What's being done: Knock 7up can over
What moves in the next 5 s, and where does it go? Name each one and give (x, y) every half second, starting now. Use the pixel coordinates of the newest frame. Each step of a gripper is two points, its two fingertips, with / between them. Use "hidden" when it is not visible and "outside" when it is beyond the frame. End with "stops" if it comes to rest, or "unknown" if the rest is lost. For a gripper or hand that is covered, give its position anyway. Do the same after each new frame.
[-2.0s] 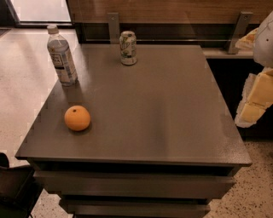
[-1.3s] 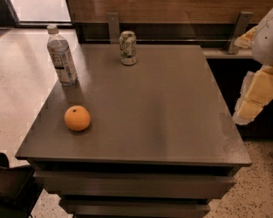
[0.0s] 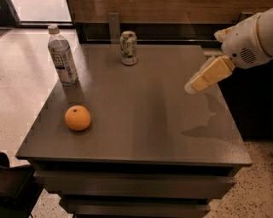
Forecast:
robot gripper with yellow fingers: (187, 90)/(215, 35) (173, 83)/(206, 35) (169, 71)/(206, 30) (167, 62)/(204, 26) (160, 61)/(196, 26) (152, 58)/(187, 26) (143, 55)/(176, 26) (134, 52)/(166, 24) (126, 51)/(157, 25) (122, 52)/(151, 28) (119, 54)/(148, 31)

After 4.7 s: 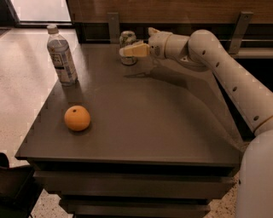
green and white 7up can: (128, 48) (128, 48) (128, 48) (128, 48) (128, 48) (126, 48) (126, 48) (128, 48) (134, 47) (137, 46) (141, 45)
robot gripper with yellow fingers: (121, 53)/(150, 29) (119, 55)/(147, 32) (116, 54)/(142, 34) (115, 52)/(134, 37) (116, 49)/(127, 39) (116, 49)/(125, 40) (116, 49)/(124, 41) (118, 49)/(126, 41) (123, 49)/(131, 41) (127, 49)/(134, 41) (131, 49)/(137, 42)

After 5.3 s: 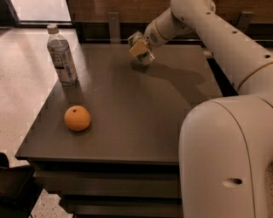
green and white 7up can: (142, 49) (142, 53) (143, 54) (143, 55) (142, 56) (142, 57) (141, 58) (140, 59) stops
robot gripper with yellow fingers: (131, 53)/(138, 45) (132, 58)/(138, 50) (133, 60)/(139, 52) (132, 62)/(138, 53) (132, 63)/(138, 55) (131, 65)/(137, 56) (131, 66)/(136, 57) (130, 67)/(136, 58) (129, 68)/(136, 57) stops

